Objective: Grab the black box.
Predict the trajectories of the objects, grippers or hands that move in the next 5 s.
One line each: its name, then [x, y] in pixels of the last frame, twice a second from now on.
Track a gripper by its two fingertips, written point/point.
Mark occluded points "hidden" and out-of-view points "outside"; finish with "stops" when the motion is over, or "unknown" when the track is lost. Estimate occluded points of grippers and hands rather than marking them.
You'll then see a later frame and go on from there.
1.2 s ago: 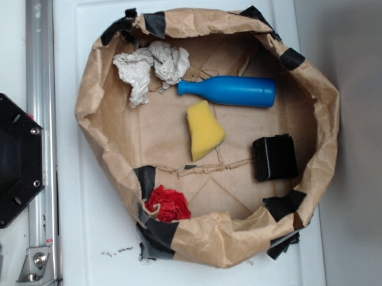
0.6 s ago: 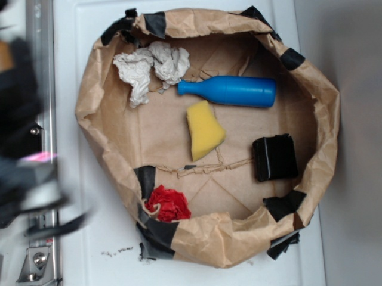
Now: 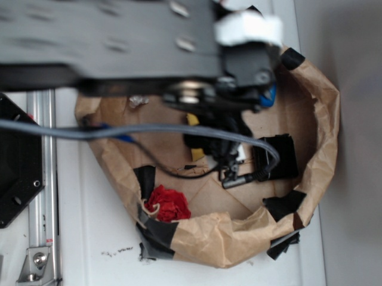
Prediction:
blue plastic bottle: [230, 91] hidden [228, 100] hidden hidden hidden hidden hidden hidden [185, 104] [185, 104]
yellow sponge: [204, 130] [204, 130] [204, 130] [201, 134] [198, 135] hidden [193, 136] hidden hidden [189, 138] [189, 138]
robot gripper: [200, 104]/[239, 98] [248, 125]/[287, 118] [263, 132]/[301, 122] [238, 144]/[277, 144] [242, 152]/[284, 152] [252, 142]/[291, 149] [248, 128]/[284, 140] [229, 130]/[265, 142] [231, 122]/[267, 136] [241, 113]/[276, 129] [240, 115]/[274, 130]

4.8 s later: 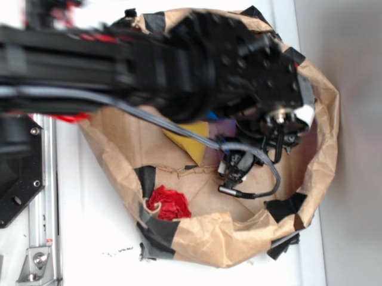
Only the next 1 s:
robot gripper: [238, 113]/[272, 130] [241, 116]/[275, 129] [235, 108]/[270, 122]

